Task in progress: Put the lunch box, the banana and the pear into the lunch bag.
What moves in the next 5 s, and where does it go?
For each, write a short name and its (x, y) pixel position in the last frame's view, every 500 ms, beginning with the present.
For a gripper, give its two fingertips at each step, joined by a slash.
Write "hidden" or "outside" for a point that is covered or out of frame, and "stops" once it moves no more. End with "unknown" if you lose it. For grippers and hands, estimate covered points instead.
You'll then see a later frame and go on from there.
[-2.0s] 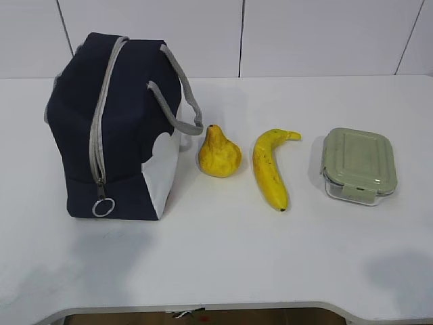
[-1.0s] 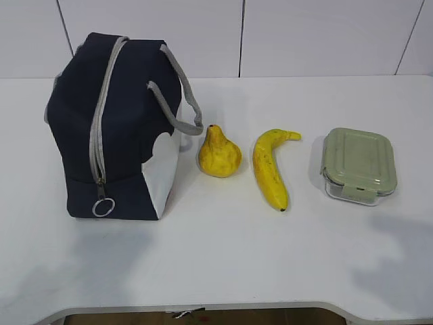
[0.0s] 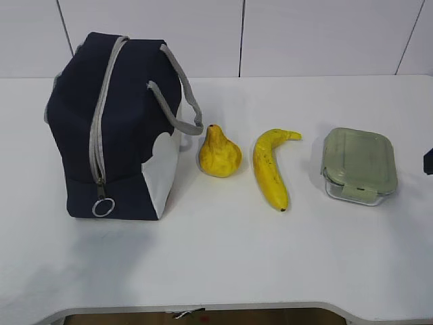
green-lidded lunch box: (359, 166) (359, 166) (359, 166) (359, 166) (359, 166) (359, 166) (358, 166) (358, 165) (358, 165) (360, 154) (362, 142)
robot's right gripper: (425, 165)/outside (419, 136)/outside (431, 116)/outside (429, 139)/outside (407, 142)/(424, 167) (391, 153)/(404, 176) (375, 158)/(386, 179) (373, 158)/(381, 174) (373, 157)/(381, 173) (373, 157)/(380, 172) (378, 146)/(385, 162)

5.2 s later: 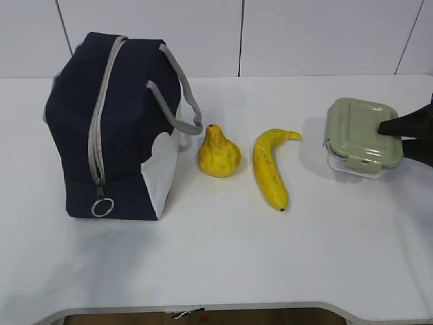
navy lunch bag: (115, 129) (115, 129) (115, 129) (116, 129) (120, 129) (129, 127) (135, 127) (137, 132) (136, 133) (135, 130) (138, 127)
green-lidded lunch box: (363, 137) (317, 87) (258, 28) (200, 14) (155, 53) (153, 89) (150, 95) (143, 117) (140, 132) (135, 146) (135, 149)
robot's left gripper: outside outside outside (43, 69)/(62, 62) (71, 84)/(75, 83) (72, 74)/(73, 74) (89, 68)/(90, 68) (99, 81)/(100, 81) (100, 83)/(101, 83) (96, 83)/(98, 82) (96, 84)/(97, 83)
robot's right gripper: (380, 131)/(387, 147) (346, 83)/(352, 102) (269, 8)/(274, 31) outside/(235, 17) (157, 14)/(171, 35) (184, 87)/(200, 97) (155, 90)/(171, 101) (152, 109)/(167, 122) (145, 107)/(162, 126) (175, 103)/(188, 120) (216, 88)/(236, 95)

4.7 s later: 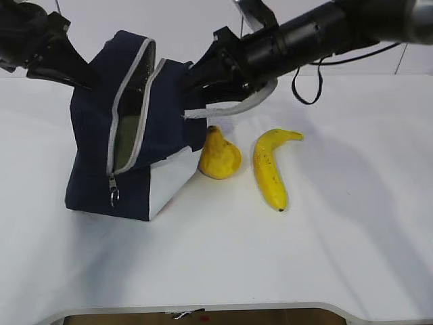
yellow banana: (271, 167) (271, 167) (271, 167) (271, 167) (271, 167) (271, 167) (271, 167) (270, 162) (266, 123) (233, 88) (150, 63)
robot's left gripper: (96, 83)/(97, 83) (95, 85)/(96, 84) (93, 87)/(94, 86) (93, 89)/(94, 89) (93, 90)/(94, 89) (93, 90)/(94, 89) (93, 90)/(94, 89) (93, 90)/(94, 89) (93, 90)/(94, 89) (93, 89)/(94, 89) (104, 77)/(105, 76)
robot's right gripper: (186, 84)/(202, 98) (216, 88)/(236, 96) (173, 4)/(188, 27) outside/(197, 15) (249, 68)/(270, 76) (246, 114)/(273, 117) (250, 141)/(277, 143) (250, 157)/(273, 159) (257, 156)/(272, 157) (217, 50)/(232, 55) (132, 30)/(146, 42)

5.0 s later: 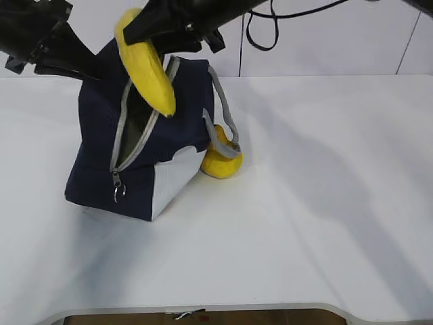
navy lunch bag: (139, 129) (142, 128) (145, 126) (136, 125) (120, 123) (110, 122) stops
yellow banana: (143, 61) (144, 84) (145, 106) hidden hidden hidden hidden hidden hidden hidden hidden
robot's left gripper: (105, 75)/(106, 75) (109, 70)/(110, 69) (109, 70)/(110, 69) (98, 69)/(99, 68) (60, 78)/(61, 78) (42, 86)/(43, 85) stops
robot's right gripper: (132, 36)/(146, 48) (148, 75)/(160, 83) (126, 78)/(153, 94) (134, 31)/(164, 45) (207, 13)/(240, 10) (236, 109)/(265, 101) (232, 135)/(259, 124) (215, 145)/(241, 134) (206, 139)/(231, 128) (204, 143)/(228, 132) (210, 140)/(222, 134)

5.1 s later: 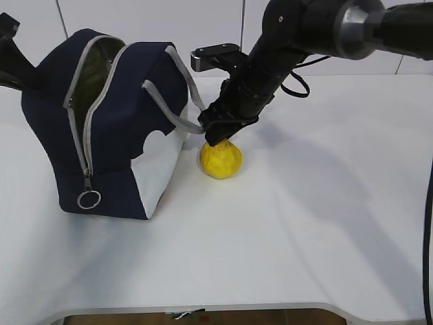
yellow pear: (221, 155) (247, 158) (246, 99) (135, 7) (94, 26) (104, 61) (109, 89) (110, 91) (110, 91) (112, 95) (114, 99)
robot's right gripper: (211, 140)/(221, 135) (235, 147)/(244, 141) (253, 83)/(265, 76) outside outside/(118, 7) (113, 35)/(126, 41) (105, 36)/(131, 51) (133, 21)/(164, 31) (148, 48)/(180, 54) (140, 65)/(172, 70) (151, 77)/(161, 78)

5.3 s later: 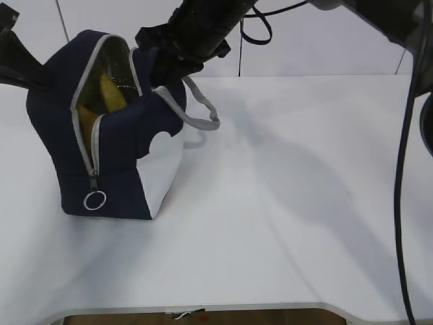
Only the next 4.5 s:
navy lunch bag: (109, 123) (131, 120) (181, 122) (197, 126) (200, 130) stops
yellow banana: (95, 128) (126, 127) (177, 123) hidden hidden hidden hidden hidden hidden hidden
robot's left gripper: (49, 86)/(50, 85) (82, 83)/(83, 83) (143, 81)/(144, 80) (149, 85)/(151, 83) (152, 92)/(168, 81) (135, 66)/(154, 55) (80, 49)/(100, 44) (75, 40)/(95, 35) (82, 37)/(101, 30) (87, 34)/(105, 27)
robot's right gripper: (157, 81)/(158, 81) (181, 63)/(182, 63) (233, 48)/(234, 48) (234, 51)/(241, 49) (223, 67)/(248, 61) (229, 3)/outside (268, 28)/(297, 19) (315, 120)/(337, 89) (275, 165)/(297, 137) (252, 216)/(274, 193)

